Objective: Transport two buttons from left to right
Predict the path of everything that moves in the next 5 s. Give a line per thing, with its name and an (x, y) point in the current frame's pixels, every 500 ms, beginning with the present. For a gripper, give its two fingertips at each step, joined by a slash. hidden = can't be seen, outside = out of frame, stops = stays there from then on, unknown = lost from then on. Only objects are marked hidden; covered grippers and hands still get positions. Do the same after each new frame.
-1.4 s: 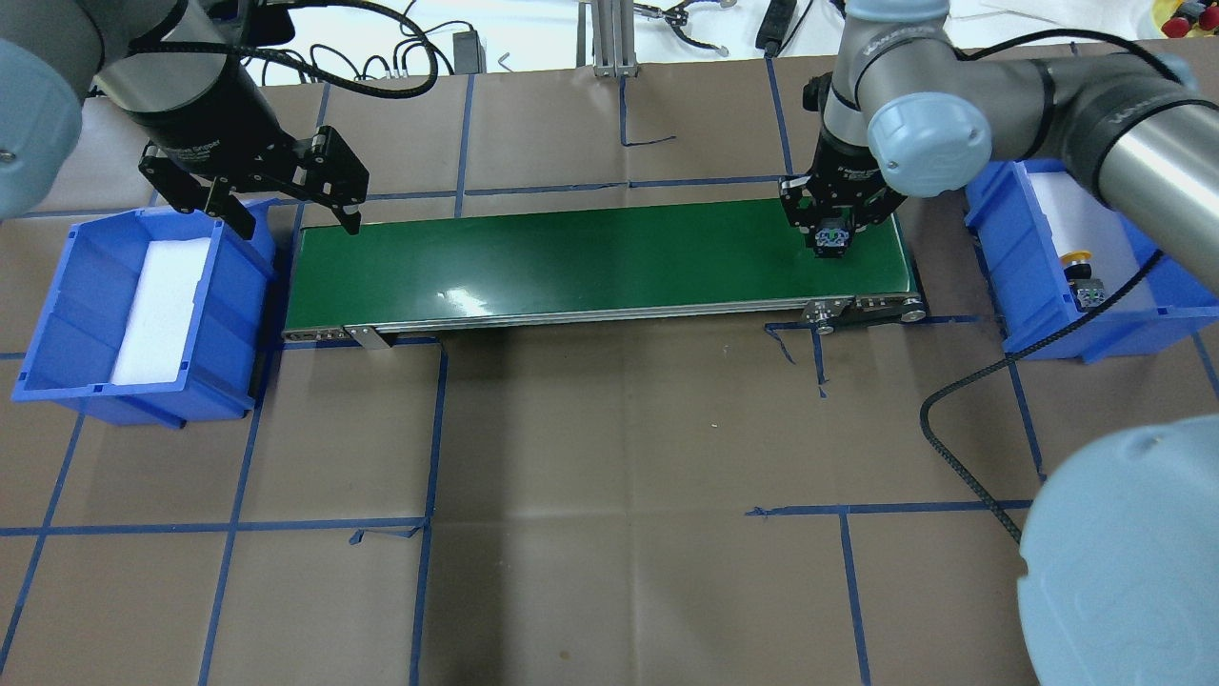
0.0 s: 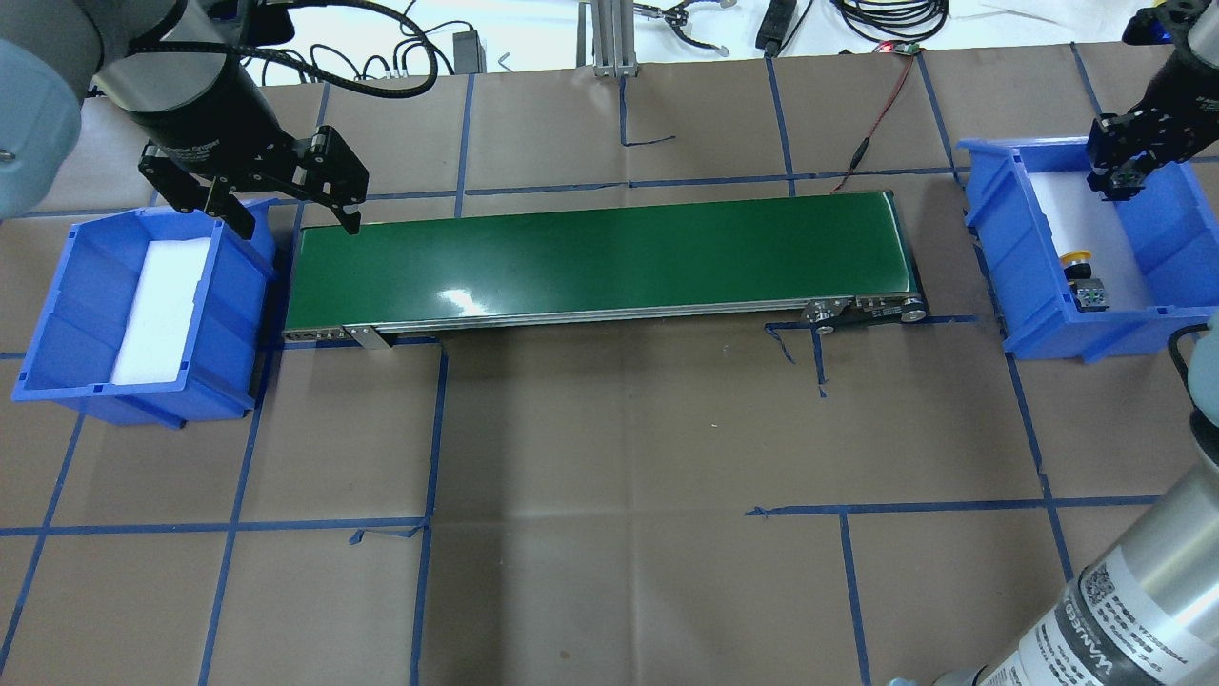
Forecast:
red-capped push button: (1116, 175) (1087, 187) (1063, 197) (1063, 200) stops
robot's right gripper: (1102, 180)/(1135, 179) (1061, 197)/(1091, 195) (1049, 210)/(1078, 208) (1047, 213)/(1077, 211) (1038, 202)/(1102, 198) (1080, 141)/(1155, 135) (1117, 60)/(1209, 45) (946, 114)/(1046, 103) (826, 202)/(932, 199) (807, 243)/(914, 244) (820, 253)/(928, 252)

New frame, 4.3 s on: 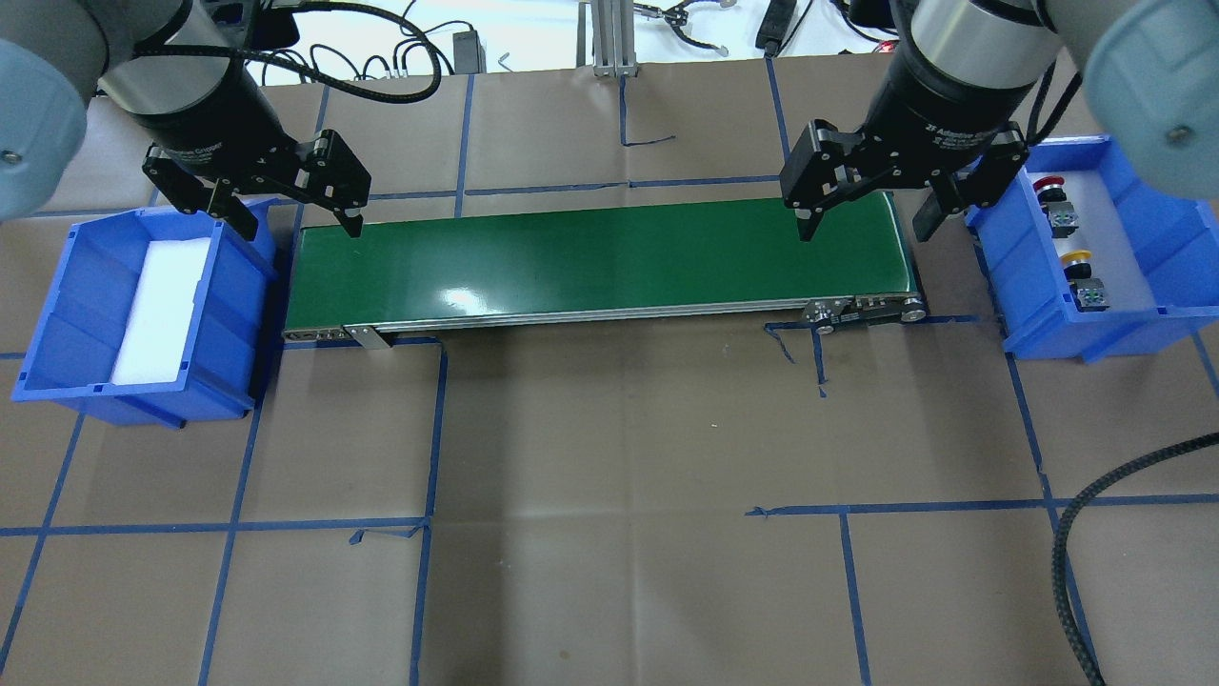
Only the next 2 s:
robot's right gripper: (808, 230)/(914, 231) (814, 250)/(922, 250) (822, 253)/(930, 252) stops

